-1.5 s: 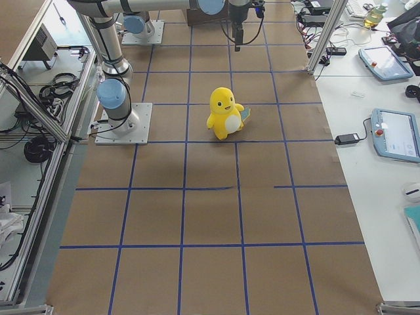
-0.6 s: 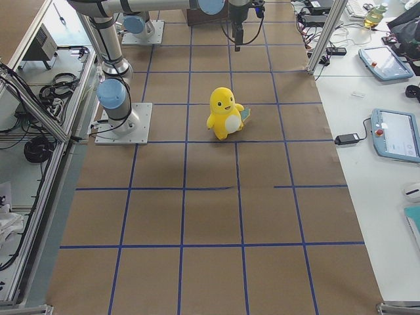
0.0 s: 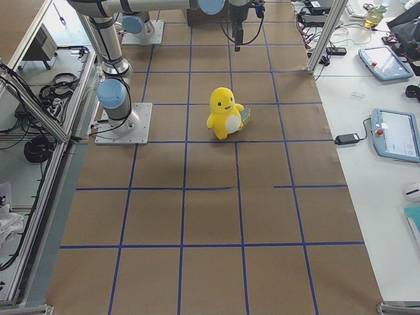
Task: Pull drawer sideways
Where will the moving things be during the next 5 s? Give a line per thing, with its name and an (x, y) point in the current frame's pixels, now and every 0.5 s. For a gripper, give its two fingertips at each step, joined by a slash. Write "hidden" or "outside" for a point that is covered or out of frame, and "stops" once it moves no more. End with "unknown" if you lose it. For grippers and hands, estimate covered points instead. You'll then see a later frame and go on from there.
robot's left gripper: outside outside outside/(227, 2) outside/(223, 7) outside/(219, 10) outside/(219, 7) outside/(217, 7) outside/(215, 5) outside/(215, 4) stops

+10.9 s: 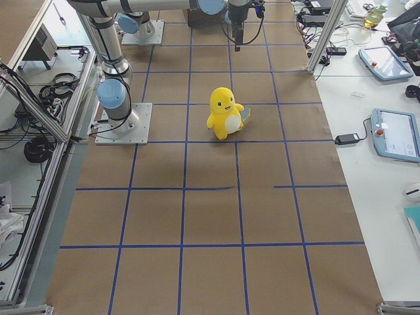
robot's left gripper: (220, 2)/(220, 5) (221, 3)/(220, 6) (222, 4)/(222, 8) (222, 6)/(222, 9) (223, 7)/(223, 10) (223, 7)/(223, 10) (223, 7)/(223, 11) (223, 8)/(223, 11) (224, 3)/(223, 15) (225, 6)/(226, 19) (231, 2)/(232, 15)

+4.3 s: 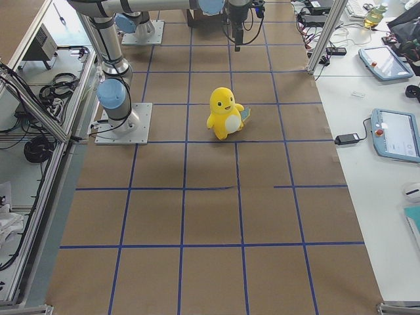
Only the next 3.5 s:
robot's left gripper: (224, 4)/(225, 17) (228, 5)/(229, 19) outside/(232, 6) outside outside outside stops

